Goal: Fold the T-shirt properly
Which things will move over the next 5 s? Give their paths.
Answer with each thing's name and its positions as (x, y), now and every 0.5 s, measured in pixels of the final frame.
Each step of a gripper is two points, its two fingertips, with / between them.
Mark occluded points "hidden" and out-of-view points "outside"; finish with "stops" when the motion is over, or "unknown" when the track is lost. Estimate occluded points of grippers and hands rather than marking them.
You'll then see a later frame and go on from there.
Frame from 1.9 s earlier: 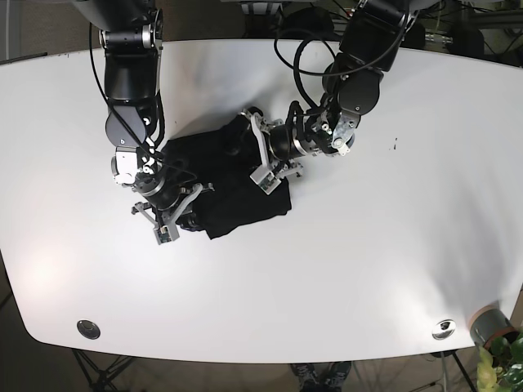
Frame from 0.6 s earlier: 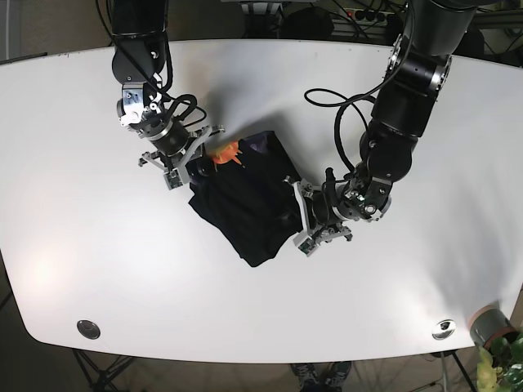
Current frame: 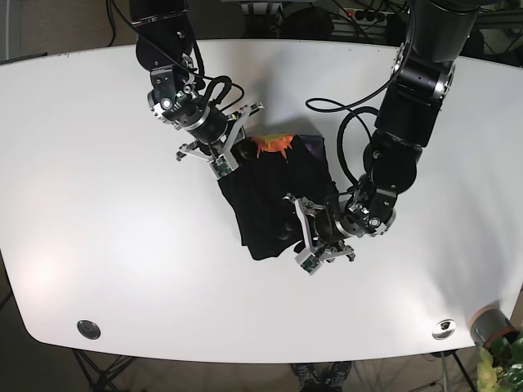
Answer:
black T-shirt with orange print: (280, 194) (280, 194) (280, 194) (340, 182) (414, 166) (491, 151) (499, 144) (505, 139) stops
grey T-shirt: hidden hidden hidden hidden hidden hidden hidden (276, 340) (274, 307) (271, 274) (270, 248)
robot's left gripper: (299, 251)/(284, 238) (317, 260)/(283, 249) (291, 234)/(252, 224) (291, 204)/(256, 192) (386, 182)/(354, 173) (513, 145)/(486, 139) outside/(507, 165) (516, 211)/(484, 198) (451, 215)/(415, 197) (436, 209)/(400, 192) (432, 202)/(395, 190)
robot's right gripper: (248, 159)/(242, 162) (201, 190)/(195, 191) (193, 188)/(188, 190) (193, 187)/(188, 189) (192, 194)/(187, 196) (192, 195)/(186, 197) (196, 192)/(190, 195) (191, 195)/(185, 197) (181, 192)/(175, 194) (181, 195)/(175, 197) (217, 202)/(186, 215)

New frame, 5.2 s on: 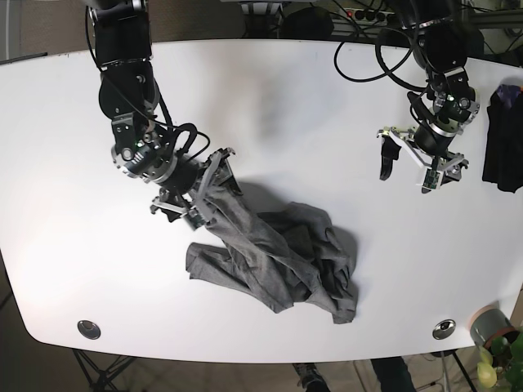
black T-shirt with orange print: (505, 139) (507, 170) (511, 229) hidden hidden hidden hidden hidden hidden hidden hidden
grey T-shirt: (270, 248) (270, 248) (270, 248) (270, 248) (269, 244) (270, 243) (257, 265) (227, 286) (211, 298) (218, 301) (223, 309)
robot's left gripper: (424, 191)/(387, 179) (421, 173)/(385, 161) (420, 170)/(384, 158) (418, 169)/(382, 157) (417, 164)/(381, 153) (415, 165)/(380, 153) (403, 196)/(364, 177) (398, 202)/(358, 181) (367, 201)/(328, 176) (337, 206)/(300, 181) (307, 219)/(273, 196)
robot's right gripper: (239, 196)/(210, 215) (291, 201)/(269, 227) (299, 201)/(278, 224) (296, 209)/(275, 230) (287, 215)/(285, 217) (267, 237)/(265, 239) (244, 318)/(240, 320) outside outside outside outside

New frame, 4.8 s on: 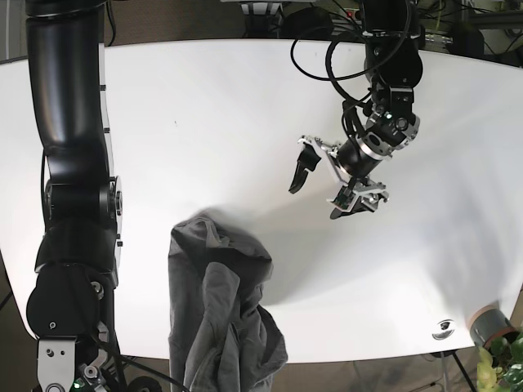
grey T-shirt: (223, 309) (222, 309) (222, 308) (221, 306) (222, 302) (227, 302) (251, 300) (329, 320) (374, 343) (334, 312) (313, 265)
robot's left gripper: (331, 215)/(295, 192) (272, 242)/(239, 217) (235, 259)/(203, 238) (227, 244)/(200, 218) (228, 226)/(215, 215) (253, 226)/(251, 225) (337, 262)/(335, 262) (450, 343)/(448, 343) outside outside/(521, 321) (512, 255)/(510, 255)
robot's right gripper: outside outside outside outside outside outside outside outside outside (103, 371)/(99, 371) (108, 272)/(105, 273)

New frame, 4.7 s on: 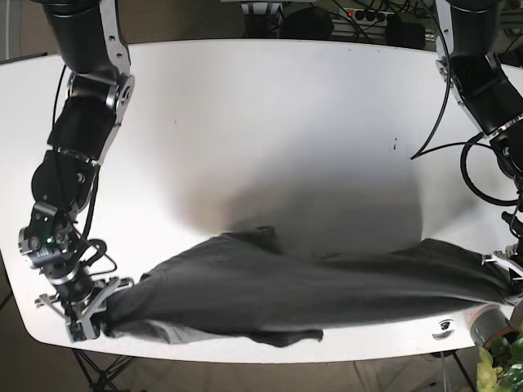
grey T-shirt: (306, 287) (318, 250) (330, 212) (340, 180) (342, 174) (344, 170) stops
robot's left gripper: (518, 295)/(517, 295) (509, 226)/(507, 226) (501, 154)/(499, 154) (496, 108)/(495, 108) (495, 106)/(494, 106) (506, 132)/(477, 127) (505, 189)/(476, 185) (463, 232)/(437, 229) (462, 226)/(438, 227) (438, 227)/(415, 228) (429, 224)/(422, 225)
robot's right gripper: (107, 326)/(103, 326) (112, 248)/(109, 249) (119, 177)/(116, 177) (136, 135)/(133, 136) (138, 131)/(136, 131) (140, 134)/(137, 134) (139, 144)/(136, 144) (138, 146)/(135, 146) (138, 145)/(135, 146) (138, 145)/(135, 145) (137, 150)/(135, 150)

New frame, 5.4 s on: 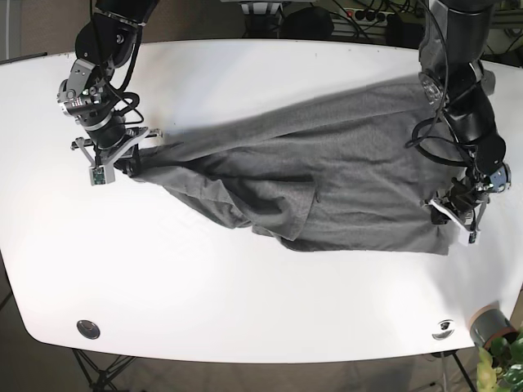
grey T-shirt: (346, 170) (319, 231) (298, 301) (286, 353) (282, 317) (290, 231) (294, 229) (294, 229) (294, 229) (294, 229) (288, 233)
robot's left gripper: (436, 229)/(436, 229) (460, 287)/(459, 287) (496, 377)/(495, 377) outside (507, 339)/(506, 339) (478, 231)/(477, 231) (470, 194)/(469, 194) (471, 196)/(470, 196) (471, 197)/(470, 196) (474, 197)/(473, 197) (468, 228)/(467, 228)
robot's right gripper: (134, 173)/(131, 174) (101, 251)/(99, 251) (69, 355)/(66, 355) outside (45, 328)/(42, 329) (80, 205)/(79, 205) (135, 176)/(119, 179) (199, 194)/(172, 206) (230, 189)/(206, 204) (212, 193)/(207, 196) (164, 208)/(160, 210)

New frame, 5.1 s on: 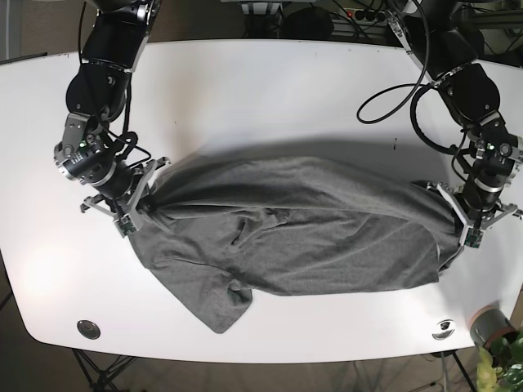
grey T-shirt: (286, 234) (284, 262) (291, 306) (281, 303) (272, 300) (266, 249) (257, 223) (258, 207) (260, 196) (261, 189) (261, 189)
robot's left gripper: (459, 239)/(458, 238) (437, 302)/(435, 302) outside outside (470, 359)/(469, 359) (445, 256)/(444, 256) (444, 191)/(443, 191) (437, 159)/(436, 159) (462, 146)/(441, 140) (479, 144)/(451, 142) (470, 149)/(440, 142)
robot's right gripper: (149, 210)/(146, 212) (102, 280)/(98, 281) (91, 365)/(87, 366) outside (64, 324)/(60, 326) (88, 224)/(84, 225) (101, 164)/(98, 165) (103, 130)/(100, 131) (110, 117)/(105, 118) (113, 116)/(80, 121) (119, 122)/(86, 127)

